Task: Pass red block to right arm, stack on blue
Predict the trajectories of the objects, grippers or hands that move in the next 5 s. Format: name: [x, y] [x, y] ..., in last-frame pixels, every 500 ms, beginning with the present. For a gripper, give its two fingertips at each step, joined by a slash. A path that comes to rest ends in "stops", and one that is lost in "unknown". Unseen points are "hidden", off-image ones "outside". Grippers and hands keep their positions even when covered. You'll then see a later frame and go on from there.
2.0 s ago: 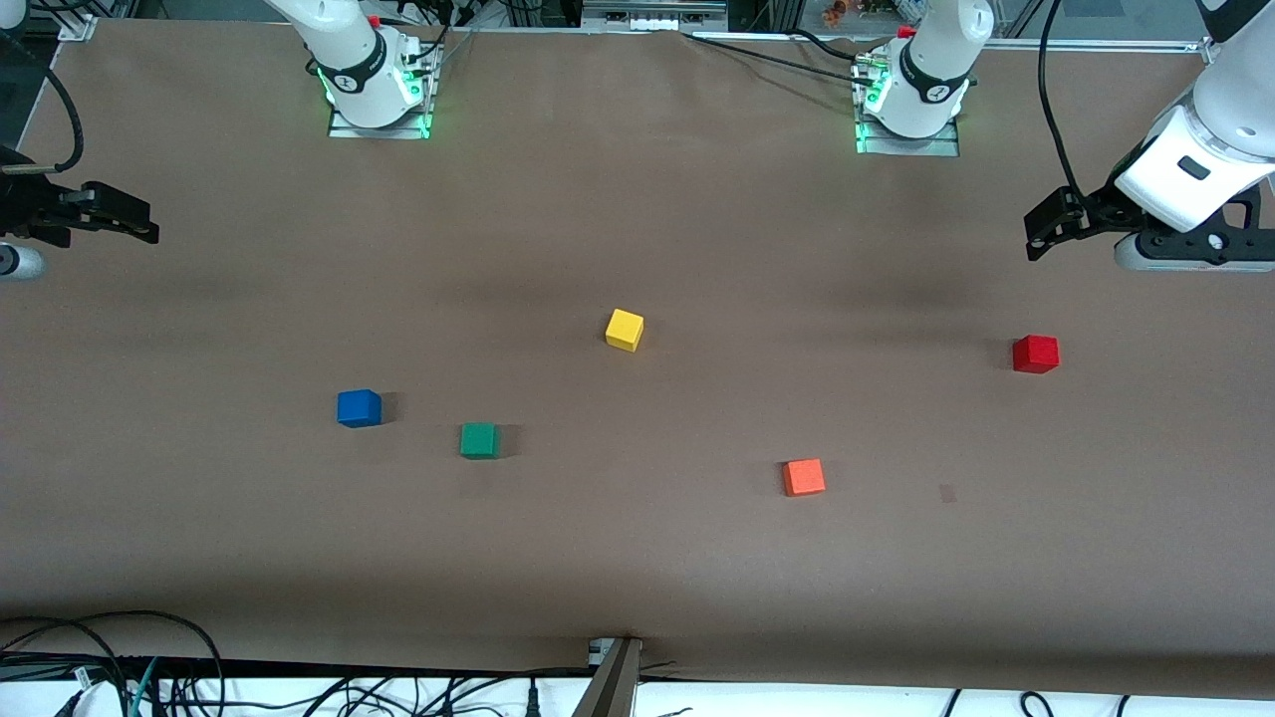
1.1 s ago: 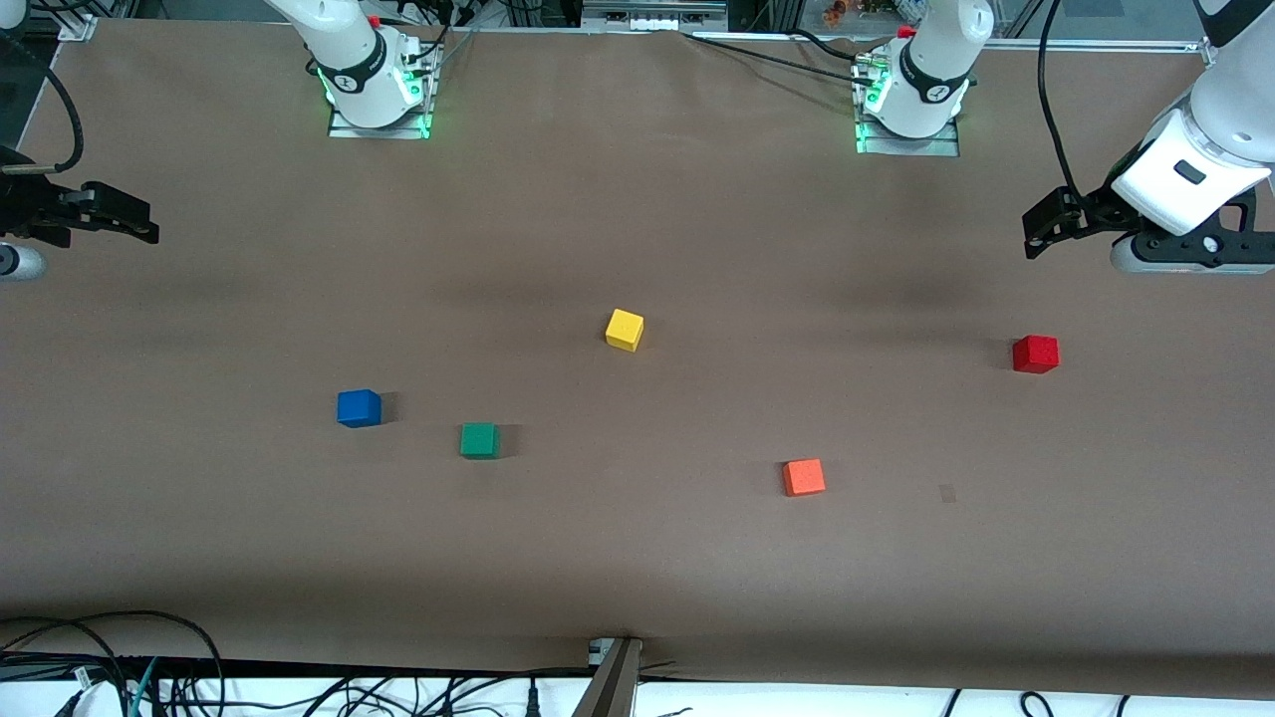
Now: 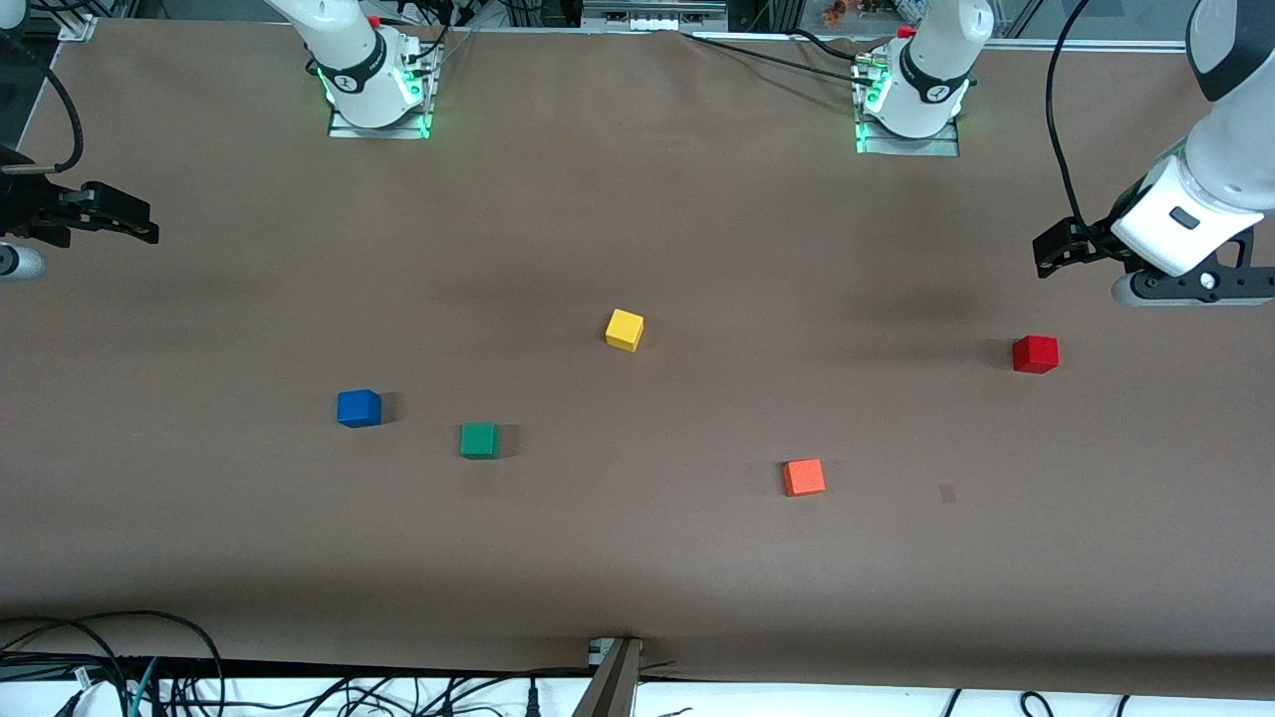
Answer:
red block: [1036, 354] [1036, 354] [1036, 354] [1036, 354] [1036, 354] [1035, 350] [1034, 345] [981, 343] [917, 340] [842, 332] [750, 317]
robot's left gripper: [1042, 268]/[1122, 267] [1055, 309]/[1127, 311] [1021, 325]/[1080, 330] [1019, 344]/[1072, 354] [1015, 352]/[1067, 362] [1016, 351]/[1061, 359] [1016, 341]/[1045, 349] [1033, 336]/[1061, 351] [951, 339]/[974, 364] [828, 303]/[844, 337] [733, 294]/[741, 334]
robot's right gripper: [72, 240]/[153, 236] [71, 240]/[152, 236] [71, 240]/[152, 236] [71, 240]/[152, 236] [71, 240]/[152, 236] [71, 240]/[152, 236] [71, 240]/[152, 236] [71, 240]/[151, 236] [115, 267]/[189, 262] [207, 287]/[263, 277] [331, 314]/[359, 306]

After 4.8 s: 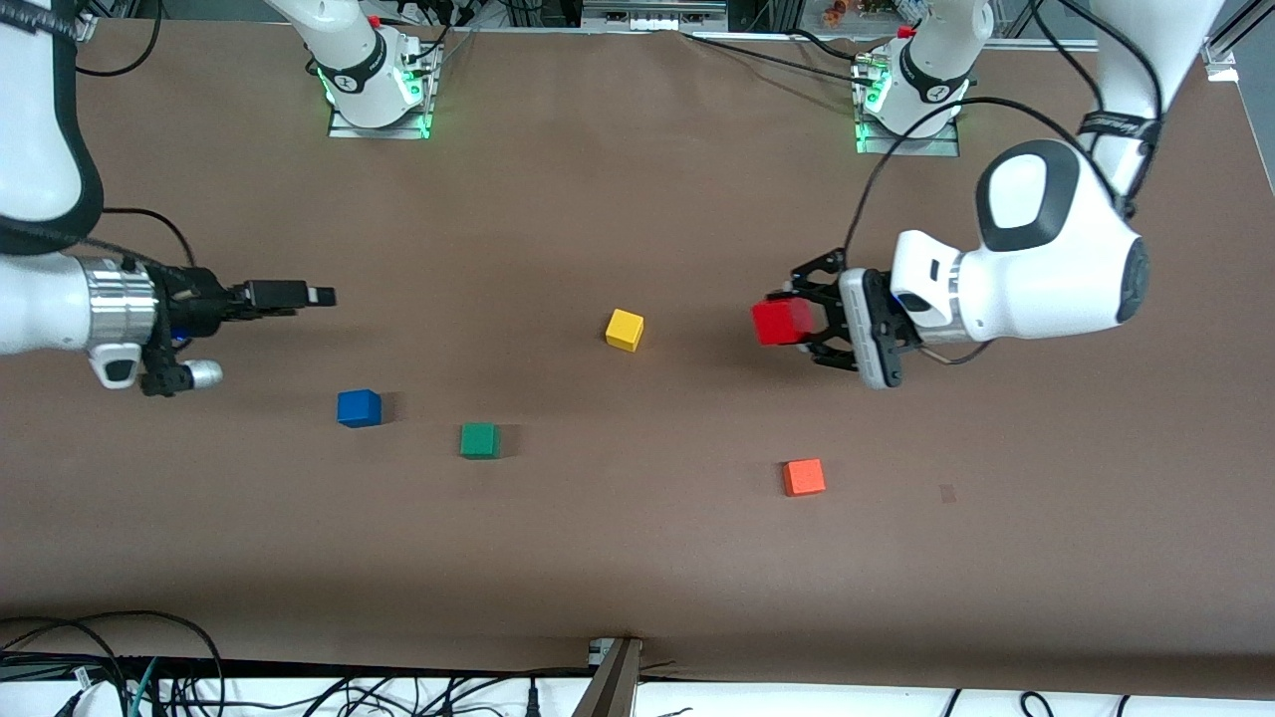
red block: [783, 321] [688, 311] [617, 304] [593, 304] [569, 303] [560, 318] [558, 321] [556, 321] [535, 327] [512, 334] [464, 349]
robot's left gripper: [773, 298]/[784, 336] [652, 283]/[660, 326] [616, 289]/[621, 332] [571, 290]/[577, 334] [559, 287]/[565, 331] [554, 303]/[560, 346] [550, 302]/[556, 344] [549, 302]/[555, 345] [549, 287]/[559, 353] [552, 281]/[563, 356] [616, 283]/[614, 359]
robot's right gripper: [295, 306]/[332, 296] [391, 329]/[402, 324] [467, 332]/[464, 331] [530, 337]/[523, 339] [538, 336]/[529, 338] [544, 332]/[534, 333] [560, 332]/[552, 332] [567, 332]/[564, 332] [567, 331]/[564, 330] [534, 347]/[532, 346] [462, 360]/[470, 355]

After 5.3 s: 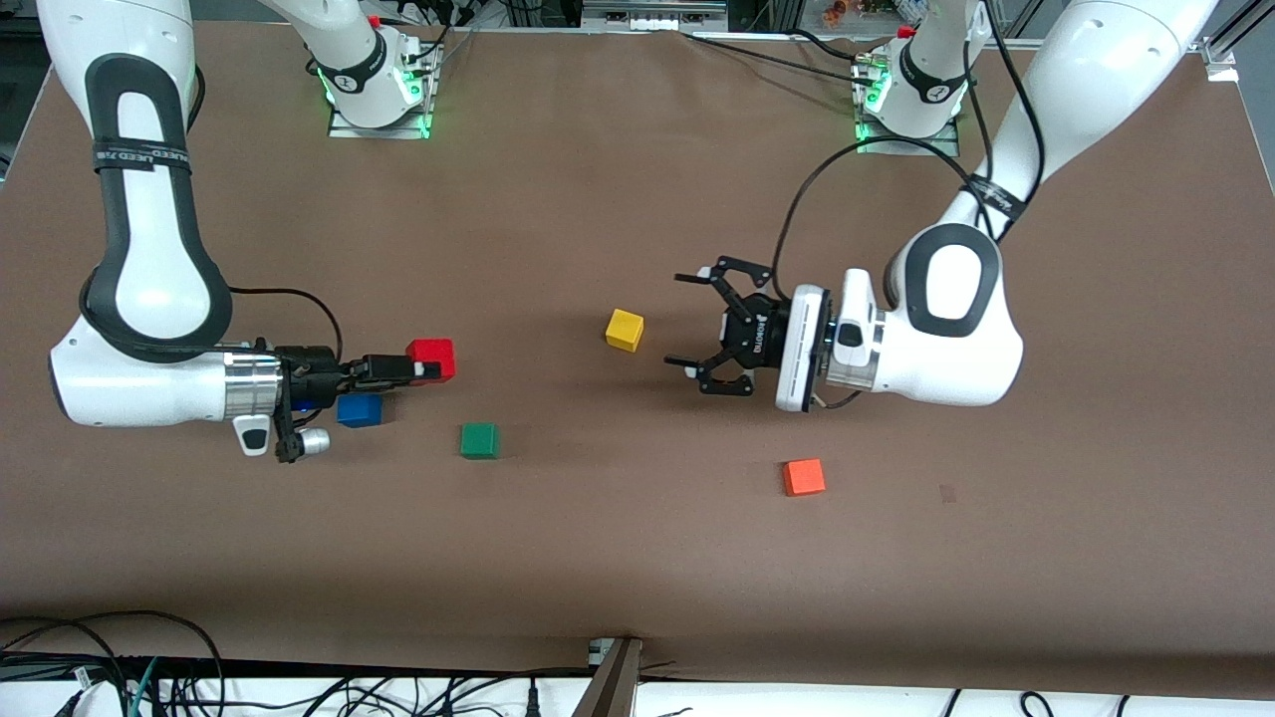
red block: [430, 361] [362, 404] [336, 418] [333, 417] [335, 411] [337, 406] stops
robot's left gripper: [678, 279]/[668, 353] [744, 244]/[733, 313] [806, 219]/[813, 281] [852, 199]/[897, 251] [982, 235]/[1050, 263] [1081, 257]/[1163, 272] [1081, 258]/[1165, 259] [1077, 260]/[1161, 262] stops
robot's right gripper: [423, 378]/[438, 371] [346, 420]/[375, 412] [311, 436]/[345, 429] [317, 433]/[352, 429] [319, 425]/[353, 423] [321, 415]/[355, 413] [326, 410]/[360, 408] [325, 414]/[359, 412] [326, 414]/[360, 411] [316, 415]/[365, 412] [285, 413]/[348, 408]

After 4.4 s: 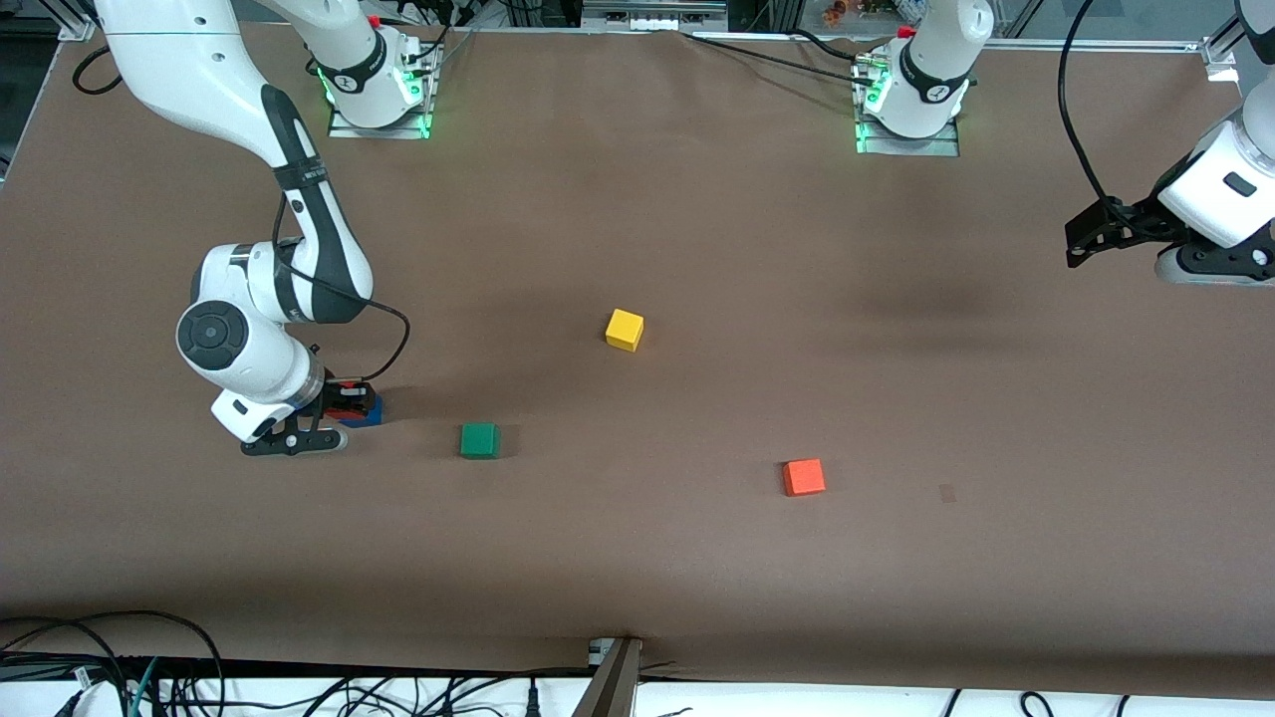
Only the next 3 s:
robot's right gripper: [322, 414]/[363, 411] [295, 416]/[355, 412] [242, 391]/[309, 384] [155, 339]/[231, 333] [75, 268]/[157, 263] [53, 203]/[134, 198] [80, 198]/[158, 193]

